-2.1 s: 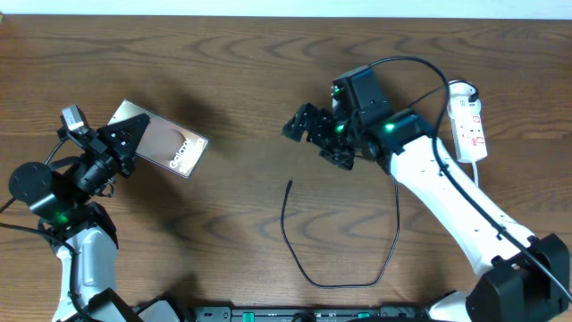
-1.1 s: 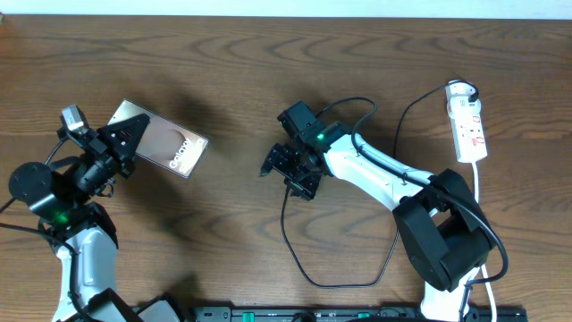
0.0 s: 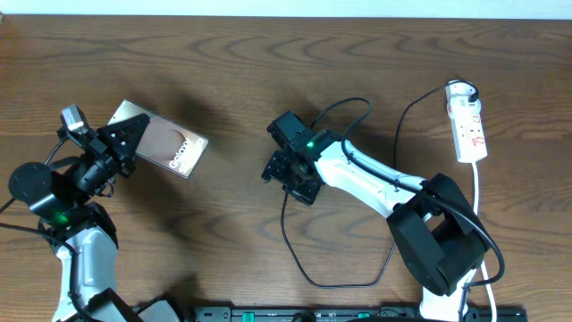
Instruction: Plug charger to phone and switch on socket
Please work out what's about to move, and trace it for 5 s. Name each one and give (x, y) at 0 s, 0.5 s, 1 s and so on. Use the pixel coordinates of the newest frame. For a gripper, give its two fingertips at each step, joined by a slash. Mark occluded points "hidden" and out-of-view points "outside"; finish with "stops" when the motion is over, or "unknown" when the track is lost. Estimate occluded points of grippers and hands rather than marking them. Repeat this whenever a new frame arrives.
robot's right gripper: (269, 179)/(296, 196) (276, 179)/(302, 196) (275, 182)/(300, 198) (272, 183)/(297, 199) (276, 187)/(293, 197) (283, 186)/(297, 196) (285, 186)/(298, 195) (288, 189)/(294, 193) (290, 191)/(293, 193) (292, 192)/(292, 192) (295, 195)/(295, 195)

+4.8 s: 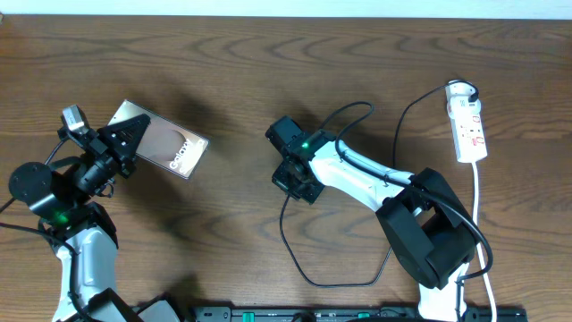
Galaxy smartphone: (159, 140) (160, 141) (161, 143) (164, 146) (173, 154) (191, 158) (195, 158) (197, 158) (200, 159) stops
black charger cable: (375, 199) (375, 198) (375, 197) (373, 196) (367, 197) stops
robot's left gripper: (147, 118)/(146, 118) (147, 118)/(146, 118) (147, 118)/(146, 118) (154, 125)/(154, 125) (162, 132)/(162, 132) (193, 135)/(193, 135) (194, 135)/(195, 136) (204, 138)/(204, 138) stops
robot's right gripper: (292, 191)/(292, 191) (298, 198)/(298, 198) (285, 194)/(285, 194) (266, 187)/(266, 187) (244, 212)/(244, 212) (242, 213)/(242, 213) (240, 215)/(240, 215) (238, 212)/(238, 212) (238, 212)/(238, 212) (241, 207)/(241, 207) (241, 207)/(241, 207)

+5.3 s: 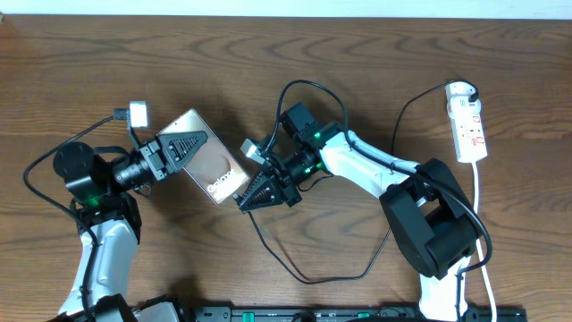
Galaxy smartphone: (203, 157) (203, 157) (200, 157) (186, 155) (192, 159) (193, 162) (196, 160) (197, 160) stops
robot's left gripper: (204, 135)/(204, 135) (204, 135)/(205, 136) (205, 136)/(205, 136) (185, 135)/(185, 135) (192, 137)/(192, 137) (193, 140)/(193, 141) (195, 139)/(196, 139) (198, 139)/(199, 139) stops

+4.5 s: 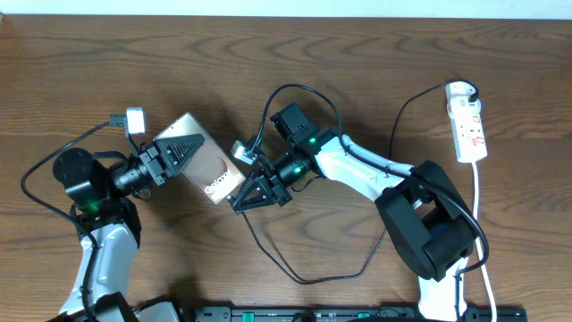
Galaxy smartphone: (200, 158) (200, 158) (200, 158) (200, 158) (201, 156) (202, 154) (202, 153) (199, 150) (187, 145) (178, 139) (173, 133)
black charger cable: (360, 197) (361, 196) (361, 196) (362, 195) (362, 195) (362, 194) (362, 194) (362, 193) (362, 192) (360, 189) (355, 186)
robot's left gripper: (201, 138)/(201, 138) (201, 138)/(201, 138) (201, 138)/(201, 138) (201, 138)/(201, 138) (205, 134)/(205, 135) (206, 133)/(206, 133) (206, 132)/(206, 132) (205, 126)/(206, 126) (185, 122)/(185, 122) (177, 119)/(178, 119) (167, 110)/(167, 110)
robot's right gripper: (234, 206)/(234, 206) (235, 205)/(235, 205) (236, 203)/(236, 203) (237, 201)/(237, 201) (235, 199)/(235, 199) (235, 198)/(235, 198) (235, 198)/(235, 198) (234, 196)/(234, 196) (239, 189)/(239, 189) (236, 181)/(236, 181) (227, 172)/(227, 172)

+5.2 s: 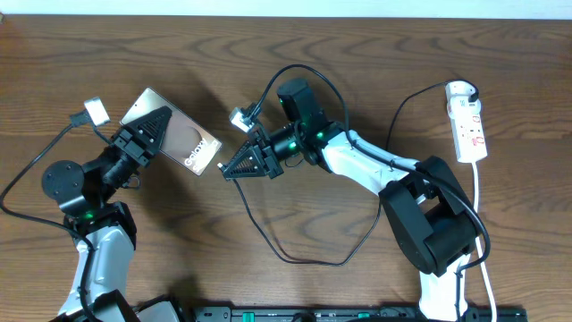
robot's left gripper: (166, 109)/(166, 109) (167, 110)/(168, 110) (171, 113)/(171, 113) (172, 114)/(172, 114) (174, 115)/(174, 114) (174, 115)/(175, 114) (175, 115)/(176, 115) stops

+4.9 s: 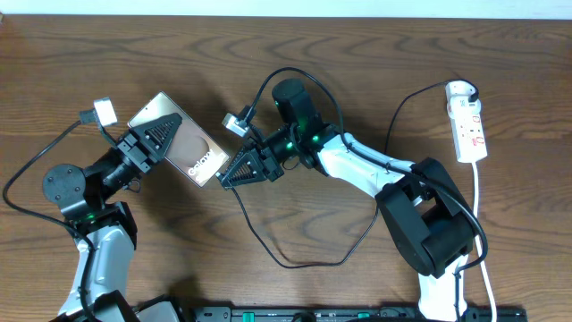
Galaxy smartphone: (179, 139) (180, 139) (180, 139) (181, 140) (182, 142) (184, 145) (187, 149) (183, 149) (177, 148) (179, 152) (181, 170)
robot's left gripper: (179, 117)/(179, 117) (179, 117)/(179, 117) (179, 117)/(179, 118) (181, 119)/(181, 120) (183, 122)/(183, 123) (187, 126)/(188, 127) (189, 127)/(189, 127) (182, 126)/(183, 126) (177, 125)/(178, 125) (178, 126)/(178, 126) (173, 154)/(174, 153)
robot's right gripper: (222, 182)/(222, 182) (224, 180)/(224, 180) (224, 179)/(224, 179) (221, 183)/(221, 183) (221, 186)/(221, 186) (222, 186)/(217, 179) (224, 188)/(216, 172) (249, 144)/(246, 134) (260, 113)/(267, 114) (280, 116)/(308, 123) (308, 116)/(348, 120)

